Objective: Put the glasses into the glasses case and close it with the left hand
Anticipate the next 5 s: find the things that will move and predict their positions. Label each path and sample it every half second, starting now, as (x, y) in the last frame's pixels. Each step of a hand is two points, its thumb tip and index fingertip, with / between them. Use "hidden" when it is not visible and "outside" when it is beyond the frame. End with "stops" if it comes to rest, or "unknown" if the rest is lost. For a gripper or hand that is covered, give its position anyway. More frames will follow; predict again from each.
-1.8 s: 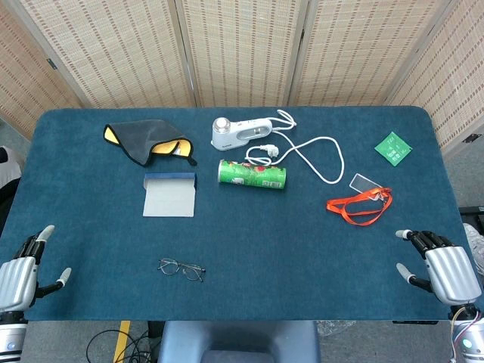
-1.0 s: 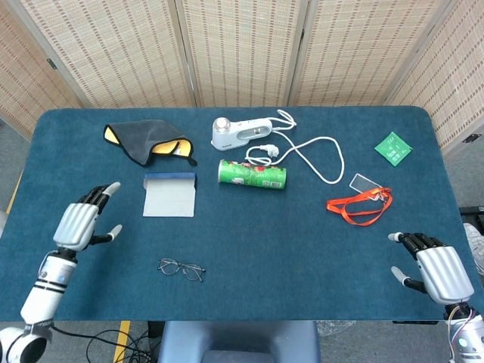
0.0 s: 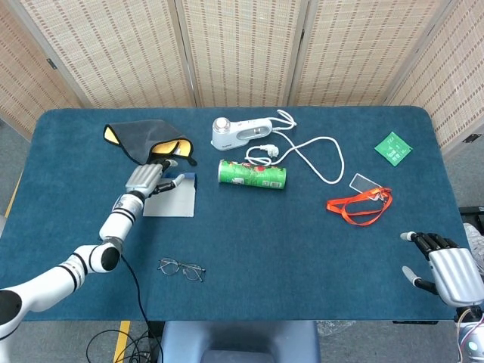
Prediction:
blue folding glasses case with grey lining: (169, 194) (169, 194) (168, 200) (166, 210) (163, 220) stops
thin wire-framed glasses: (181, 269) (181, 269) (181, 269) (181, 269) (181, 269) (181, 269) (181, 269) (181, 269) (181, 269) (180, 270) (174, 261)
left robot hand: (183, 175)/(176, 164) (191, 175)/(183, 165) (197, 186)/(191, 178) (189, 195)/(184, 186) (187, 209)/(182, 195) (169, 239)/(183, 208) (176, 262)/(189, 237) (179, 273)/(191, 253) (181, 271)/(188, 258) (180, 268)/(182, 262) (172, 261)/(175, 253)

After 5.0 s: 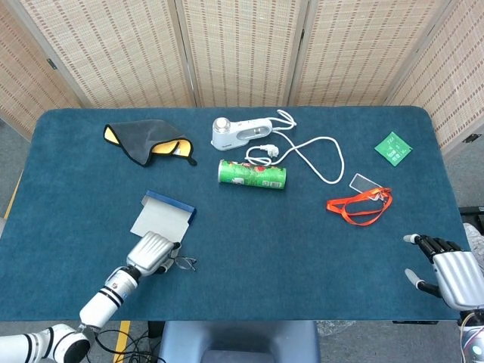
thin wire-framed glasses: (174, 261) (163, 234) (168, 222) (166, 213) (166, 212) (166, 213) (166, 213) (163, 210) (160, 206) stops
left robot hand: (172, 261)/(175, 253) (160, 234)/(163, 226) (166, 222)/(169, 216) (161, 215)/(166, 207) (157, 216)/(170, 194) (157, 224)/(168, 203) (156, 230)/(165, 209) (152, 228)/(161, 206) (146, 226)/(156, 202) (149, 238)/(158, 214) (155, 245)/(164, 222)

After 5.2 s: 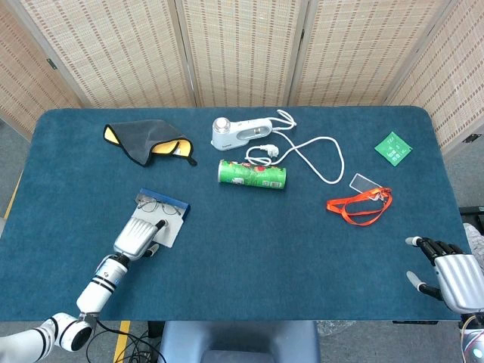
blue folding glasses case with grey lining: (158, 217) (158, 216) (158, 213) (159, 204) (160, 193) (161, 191) (159, 194) (152, 210) (140, 227) (139, 221) (143, 216)
thin wire-framed glasses: (160, 206) (160, 206) (160, 202) (160, 194) (160, 188) (160, 187) (159, 189) (152, 204) (142, 222) (141, 222) hidden
left robot hand: (157, 246)/(166, 223) (159, 244)/(167, 222) (160, 240)/(165, 219) (161, 228)/(164, 208) (162, 210)/(164, 191) (163, 205)/(165, 185) (162, 212)/(165, 194) (151, 231)/(155, 213) (138, 248)/(143, 231) (143, 235)/(151, 220) (152, 223)/(161, 207)

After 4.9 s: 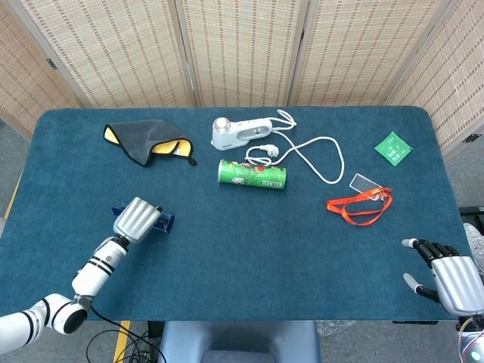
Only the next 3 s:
left robot hand: (151, 225)/(160, 209) (155, 217)/(164, 199) (151, 217)/(165, 189) (146, 221)/(159, 197) (146, 220)/(156, 197) (130, 228)/(135, 190) (88, 240)/(78, 198)

